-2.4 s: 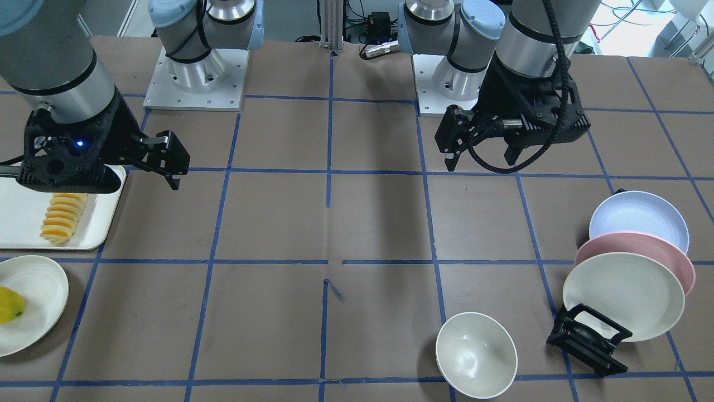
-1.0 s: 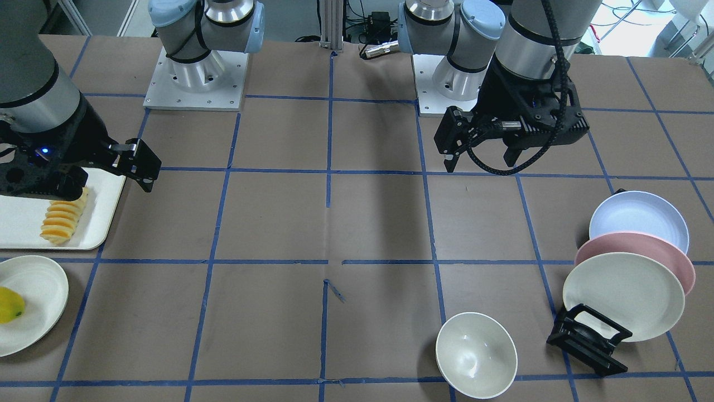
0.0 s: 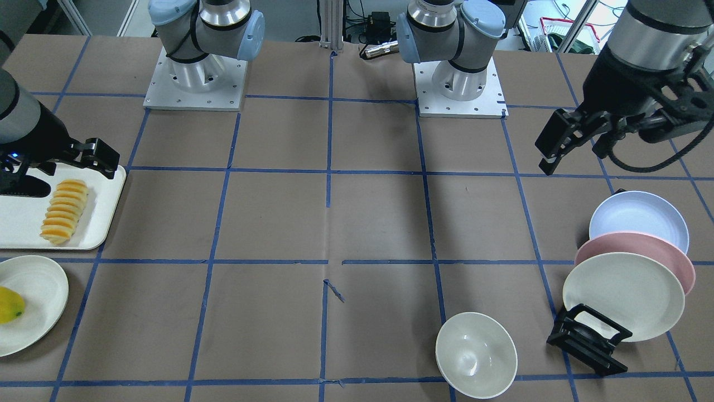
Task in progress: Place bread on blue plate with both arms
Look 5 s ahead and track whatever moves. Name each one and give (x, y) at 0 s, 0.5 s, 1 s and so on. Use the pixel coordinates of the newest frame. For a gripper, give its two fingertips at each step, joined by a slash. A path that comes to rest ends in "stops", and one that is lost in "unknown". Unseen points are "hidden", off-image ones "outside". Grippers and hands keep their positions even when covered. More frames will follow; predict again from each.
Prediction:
blue plate: (639, 227) (639, 227) (639, 227) (639, 227) (639, 227) (639, 227) (639, 227) (639, 227) (648, 224) (672, 210) (657, 205)
robot's left gripper: (601, 153)/(553, 168) (655, 129)/(608, 154) outside/(687, 161) outside (710, 176)/(698, 209) (681, 201)/(670, 229) (672, 202)/(664, 219) (666, 204)/(662, 212) (669, 201)/(669, 201) (693, 186)/(693, 186) outside
robot's right gripper: (109, 174)/(54, 171) (81, 181)/(31, 181) (78, 187)/(31, 188) (75, 189)/(29, 190) (78, 190)/(35, 192) (78, 194)/(36, 195) (79, 195)/(38, 196) (79, 195)/(38, 196) (81, 197)/(39, 198) (80, 207)/(39, 207) (81, 208)/(46, 209)

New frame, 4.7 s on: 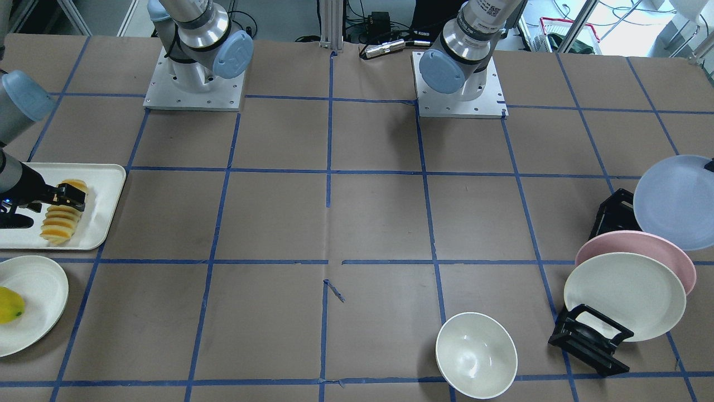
sliced yellow bread loaf: (65, 211) (53, 207) (42, 203) (36, 199) (45, 195) (55, 192) (78, 193) (108, 197) (159, 200) (211, 203) (263, 212)
blue plate: (683, 202) (640, 207) (598, 211) (544, 220) (453, 243) (362, 266) (331, 269) (320, 267) stops
robot's left gripper: (708, 171)/(708, 171) outside outside (571, 205)/(571, 205) (440, 247)/(440, 247) (371, 251)/(371, 251) (362, 249)/(362, 249) (390, 257)/(361, 266) (435, 235)/(392, 249) (474, 157)/(425, 169) (482, 124)/(428, 122)
robot's right gripper: (82, 207)/(41, 208) (77, 209)/(54, 210) (55, 204)/(49, 204) (39, 199)/(33, 199) (50, 193)/(45, 192) (69, 188)/(64, 188) (91, 191)/(86, 191) (110, 195)/(105, 195) (145, 197)/(140, 197) (195, 199)/(190, 200) (274, 209)/(269, 209)

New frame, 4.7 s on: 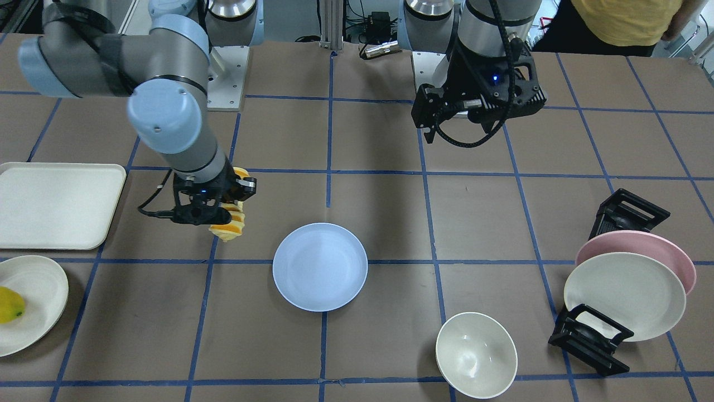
sliced yellow bread loaf: (231, 204) (285, 217) (309, 232) (314, 249) (318, 264) (311, 267) stops
robot's left gripper: (481, 134)/(430, 144) (477, 126)/(424, 117) (467, 132)/(415, 119) (468, 139)/(415, 126) (469, 142)/(416, 130) (469, 142)/(416, 130) (469, 142)/(416, 130) (470, 140)/(417, 128) (470, 131)/(418, 120) (486, 136)/(432, 127) (484, 137)/(430, 128)
robot's right gripper: (225, 201)/(220, 201) (301, 217)/(297, 217) (337, 245)/(332, 245) (331, 254)/(327, 254) (331, 256)/(320, 255) (327, 258)/(285, 254) (286, 251)/(238, 248) (197, 227)/(140, 228) (186, 185)/(126, 187) (197, 176)/(136, 178) (209, 181)/(150, 183)

